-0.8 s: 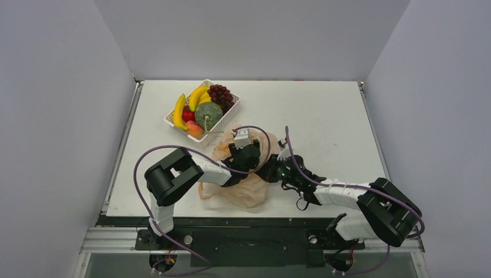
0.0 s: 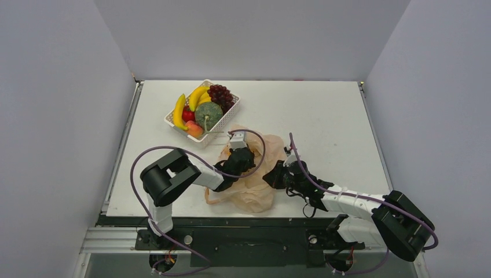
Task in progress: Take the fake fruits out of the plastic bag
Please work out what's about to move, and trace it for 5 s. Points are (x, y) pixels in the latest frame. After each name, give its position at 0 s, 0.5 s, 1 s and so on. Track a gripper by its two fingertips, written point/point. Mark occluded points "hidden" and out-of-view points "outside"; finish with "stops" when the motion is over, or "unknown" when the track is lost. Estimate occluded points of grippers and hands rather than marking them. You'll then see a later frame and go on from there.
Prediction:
translucent orange plastic bag: (247, 170) (254, 170) (255, 169) (248, 171) (241, 173) (236, 173) (239, 174) (237, 178) (239, 190) (229, 186) (225, 178)
red fake apple: hidden (264, 153) (262, 151) hidden hidden hidden hidden hidden (240, 166) (235, 162) hidden
robot's left gripper: (253, 153)/(254, 153) (253, 154)/(257, 154) (252, 159)/(257, 159) (250, 157)/(257, 156) (243, 154)/(250, 154) (219, 161)/(229, 160) (205, 170)/(217, 167) (215, 171)/(232, 170) (229, 174)/(242, 175) (227, 164)/(243, 161) (233, 152)/(244, 149)
robot's right gripper: (263, 177)/(264, 177) (274, 159)/(296, 161) (273, 142)/(293, 142) (267, 151)/(268, 151) (257, 150)/(274, 150) (252, 161)/(276, 152) (247, 157)/(268, 149) (255, 156)/(256, 155) (247, 162)/(248, 161) (242, 160)/(243, 160) (246, 161)/(248, 160)

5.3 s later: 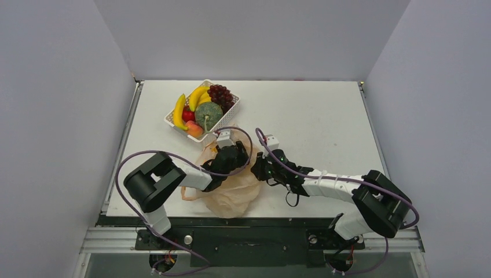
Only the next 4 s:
translucent orange plastic bag: (226, 175) (236, 177) (245, 177) (255, 172) (269, 170) (274, 172) (273, 175) (276, 173) (279, 171)
red fake apple: hidden hidden (253, 166) (230, 130) (187, 109) (185, 119) stops
robot's left gripper: (238, 153)/(248, 152) (243, 164)/(252, 165) (258, 177)/(261, 179) (237, 130)/(243, 133) (179, 122)/(187, 115) (177, 121)/(189, 111) (176, 118)/(191, 108) (181, 123)/(198, 116) (170, 122)/(190, 121)
robot's right gripper: (251, 169)/(253, 169) (265, 165)/(267, 164) (275, 153)/(276, 153) (283, 154)/(285, 154) (299, 151)/(301, 151) (302, 153)/(304, 153) (301, 154)/(303, 154) (297, 145)/(313, 148) (310, 136)/(336, 140)

